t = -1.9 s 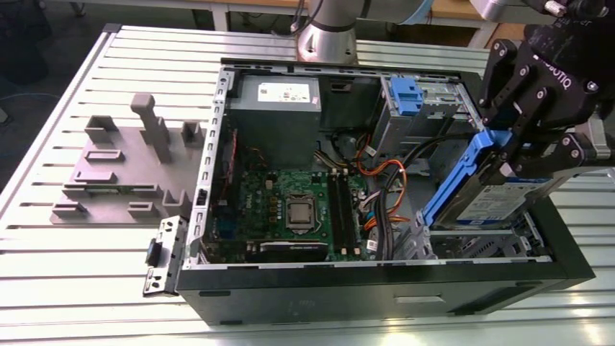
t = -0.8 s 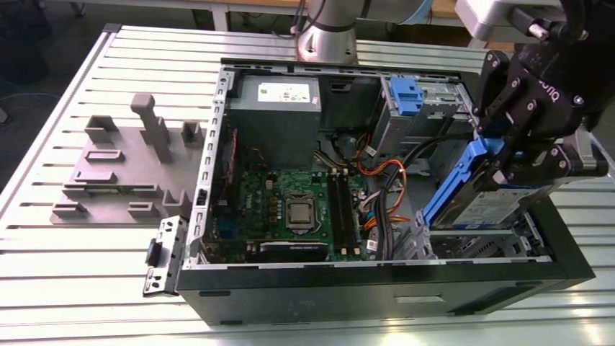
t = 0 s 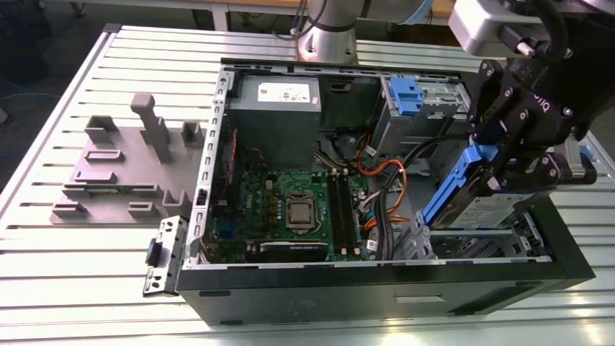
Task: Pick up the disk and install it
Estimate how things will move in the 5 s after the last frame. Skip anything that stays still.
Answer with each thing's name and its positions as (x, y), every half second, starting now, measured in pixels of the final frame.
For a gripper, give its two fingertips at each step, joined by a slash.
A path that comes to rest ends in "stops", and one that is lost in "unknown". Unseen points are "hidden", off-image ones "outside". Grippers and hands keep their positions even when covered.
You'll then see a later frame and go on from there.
hard disk in blue caddy: (491, 194) (489, 197) (486, 199) (484, 201) (482, 204) (480, 206) (479, 206) (479, 207) (478, 207) stops
black Robotiq gripper: (478, 194)/(473, 179) (474, 198)/(469, 182) (472, 201)/(467, 185) (469, 203)/(465, 188) (466, 206)/(462, 190) (464, 208)/(460, 192) (463, 208)/(459, 193) (463, 209)/(459, 193) (463, 209)/(459, 194) (462, 211)/(458, 196) (460, 214)/(456, 198)

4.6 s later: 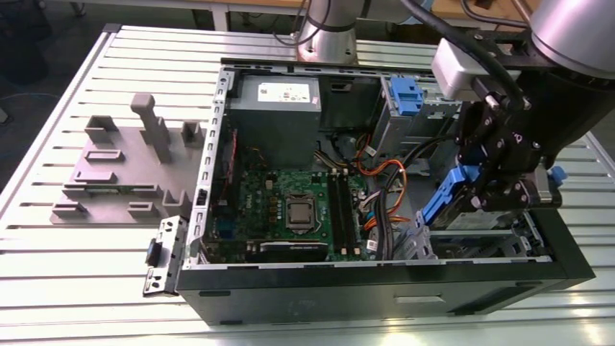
hard disk in blue caddy: (478, 209) (475, 212) (472, 214) (470, 217) (468, 220) (465, 222) (464, 224) (463, 225) (459, 229) (449, 238) (447, 239)
black Robotiq gripper: (462, 211)/(458, 196) (460, 214)/(456, 199) (457, 217)/(453, 202) (455, 220)/(451, 205) (452, 222)/(448, 207) (450, 225)/(446, 209) (449, 226)/(445, 211) (449, 227)/(445, 211) (449, 228)/(443, 208) (451, 230)/(440, 199) (452, 231)/(439, 197)

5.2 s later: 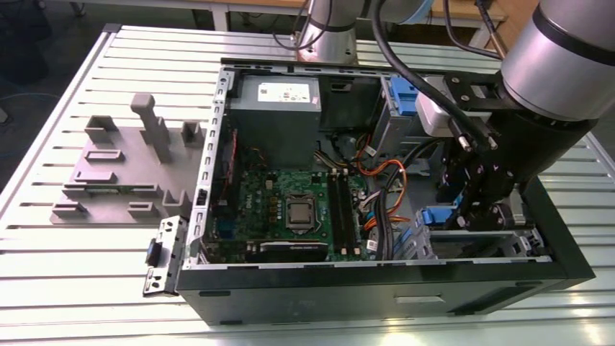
black Robotiq gripper: (452, 231)/(439, 197) (448, 220)/(443, 208) (446, 216)/(444, 212) (446, 216)/(444, 212) (446, 216)/(444, 212) (447, 216)/(445, 212) (453, 217)/(452, 213) (460, 217)/(458, 213) (466, 217)/(464, 213) (472, 216)/(470, 212) (478, 214)/(476, 210)

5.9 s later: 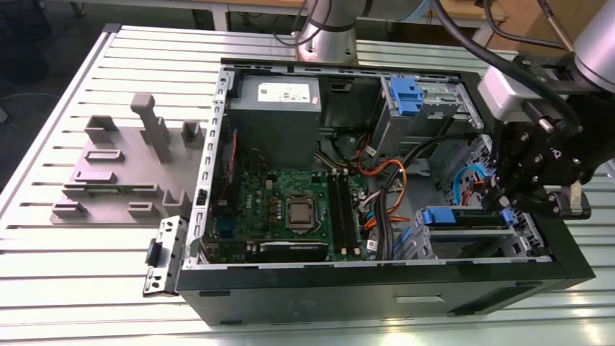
black Robotiq gripper: (488, 210)/(486, 206) (502, 210)/(500, 206) (513, 210)/(511, 206) (523, 210)/(521, 206) (524, 207)/(522, 203) (523, 203)/(521, 199) (520, 199)/(518, 195) (518, 195)/(516, 191) (517, 192)/(515, 189) (516, 191)/(514, 186) (517, 193)/(513, 183)

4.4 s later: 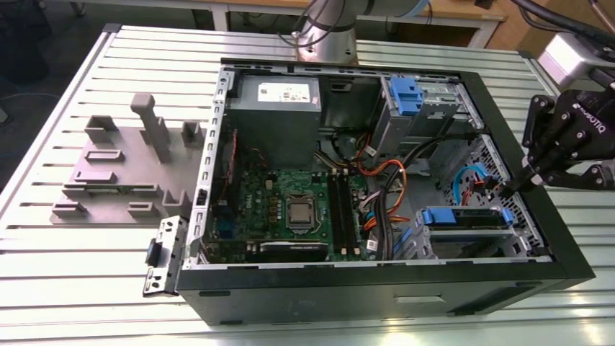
black Robotiq gripper: (516, 190)/(514, 186) (517, 193)/(513, 183) (516, 195)/(512, 184) (515, 197)/(510, 185) (511, 198)/(506, 187) (510, 198)/(505, 187) stops

